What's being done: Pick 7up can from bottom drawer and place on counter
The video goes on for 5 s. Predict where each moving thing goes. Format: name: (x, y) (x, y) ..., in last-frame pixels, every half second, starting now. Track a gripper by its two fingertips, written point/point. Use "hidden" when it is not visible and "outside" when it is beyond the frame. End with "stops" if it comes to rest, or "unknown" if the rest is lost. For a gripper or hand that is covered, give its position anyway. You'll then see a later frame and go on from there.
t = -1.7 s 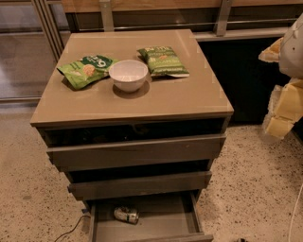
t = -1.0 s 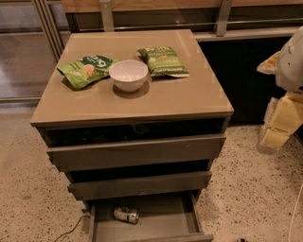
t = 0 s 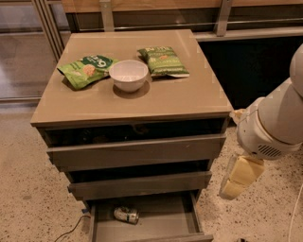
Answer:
robot gripper: (230, 114)/(223, 195) (216, 139)/(211, 219) (194, 165)/(190, 240) (181, 175)/(176, 240) (176, 178)/(172, 240) (170, 193)/(165, 240) (160, 205)/(156, 240) (152, 212)/(149, 240) (148, 219)/(145, 240) (140, 216)/(138, 240) (133, 211)/(132, 240)

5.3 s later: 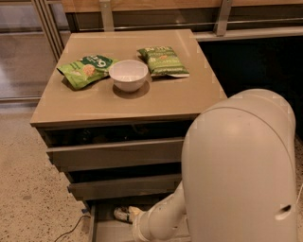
robot gripper: (130, 207)/(128, 240) (127, 212)/(125, 240) (122, 219)/(120, 240) (118, 217)/(116, 240) (116, 220)/(115, 240) (115, 212)/(113, 240) (117, 208)/(115, 240) (117, 205)/(115, 240) (119, 205)/(116, 238) (120, 205)/(117, 235) (120, 203)/(116, 236)

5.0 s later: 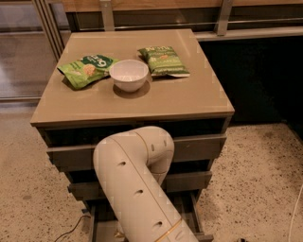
robot gripper: (120, 203)/(116, 236) (115, 210)/(112, 240) (113, 214)/(112, 240) (114, 211)/(112, 240) (115, 208)/(113, 240) (116, 206)/(113, 240) (116, 206)/(114, 240) (119, 203)/(115, 237) (120, 202)/(117, 233) (120, 203)/(117, 235) (120, 205)/(117, 238)

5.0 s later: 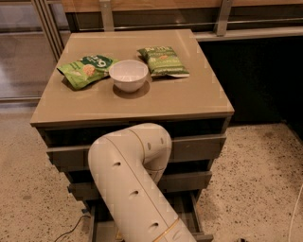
robot gripper: (120, 205)/(117, 238) (119, 206)/(115, 238) (120, 206)/(116, 236) (120, 205)/(117, 234) (121, 205)/(118, 233) (122, 205)/(118, 234) (123, 205)/(119, 232) (124, 207)/(121, 229) (126, 208)/(123, 226) stops

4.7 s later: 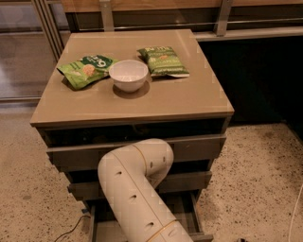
silver 7up can: hidden (129, 219) (130, 219) (133, 218) (135, 217) (136, 217) (137, 217) (139, 218) (143, 216) (147, 214) (148, 212)
robot gripper: (126, 210)/(123, 225) (126, 211)/(123, 225) (127, 211)/(123, 225) (129, 210)/(125, 225) (133, 209)/(129, 225) (133, 208)/(129, 225) (134, 208)/(130, 225) (136, 208)/(133, 227) (141, 205)/(137, 225) (144, 202)/(139, 223) (145, 200)/(140, 221)

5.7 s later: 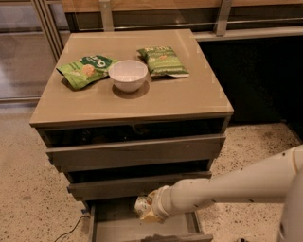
silver 7up can: (149, 209) (155, 202) (158, 195) (159, 185) (160, 175) (166, 149) (167, 140) (168, 133) (170, 122) (173, 109) (175, 95)
robot gripper: (147, 197)/(141, 218) (153, 188)/(146, 212) (156, 180)/(149, 205) (157, 170)/(149, 194) (159, 160)/(149, 184) (165, 135)/(154, 158) (166, 127)/(155, 149) (167, 119)/(155, 142) (169, 108)/(157, 130) (171, 95)/(159, 118) (173, 83)/(161, 105)

